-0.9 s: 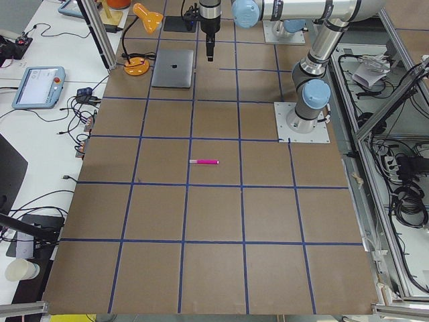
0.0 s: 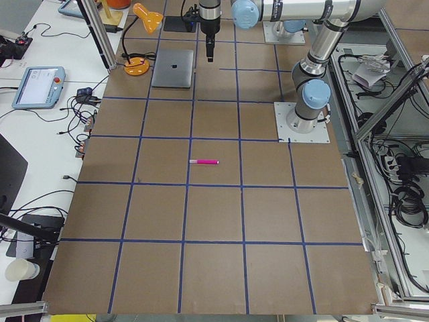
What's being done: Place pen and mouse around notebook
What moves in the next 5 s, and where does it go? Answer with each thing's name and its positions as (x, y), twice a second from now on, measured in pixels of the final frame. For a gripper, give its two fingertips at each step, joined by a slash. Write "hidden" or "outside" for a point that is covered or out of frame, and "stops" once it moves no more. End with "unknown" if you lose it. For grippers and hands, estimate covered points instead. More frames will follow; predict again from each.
pink pen: (204, 162) (204, 162) (204, 162) (204, 162) (204, 162) (204, 162) (204, 162) (204, 162) (201, 161) (198, 161) (189, 144)
white computer mouse: hidden hidden hidden (213, 11) (213, 11) (213, 11) (213, 9) (213, 8) (201, 11) (188, 16) (181, 20)
robot's left gripper: (211, 62)/(211, 48) (209, 67)/(209, 53) (207, 85)/(205, 71) (206, 123)/(204, 107) (206, 152)/(205, 135) (206, 160)/(206, 143) (205, 165)/(205, 149) (205, 167)/(205, 153) (205, 166)/(205, 158) (204, 165)/(204, 162) (187, 149)/(187, 146)
robot's right gripper: outside outside outside (197, 5)/outside (205, 11)/(208, 4) (211, 16)/(215, 9) (212, 18)/(216, 11) (212, 16)/(214, 11) (203, 9)/(205, 5) (183, 20)/(184, 16) (181, 27)/(182, 22)

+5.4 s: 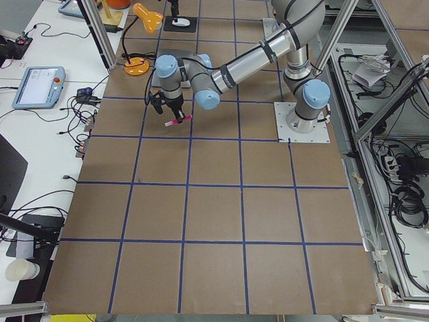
pink pen: (178, 121) (183, 95) (190, 74) (200, 66) (204, 65) (207, 66) stops
robot's left gripper: (180, 122)/(179, 120) (184, 95)/(182, 93) (193, 75)/(190, 74) (203, 68)/(200, 67) (209, 67)/(206, 67) (210, 68)/(207, 68) (210, 68)/(207, 68) (213, 67)/(201, 66) (204, 70)/(192, 64) (197, 74)/(188, 64) (192, 69)/(188, 57)
robot's right gripper: (177, 23)/(178, 16) (177, 5)/outside outside outside (195, 1)/outside stops

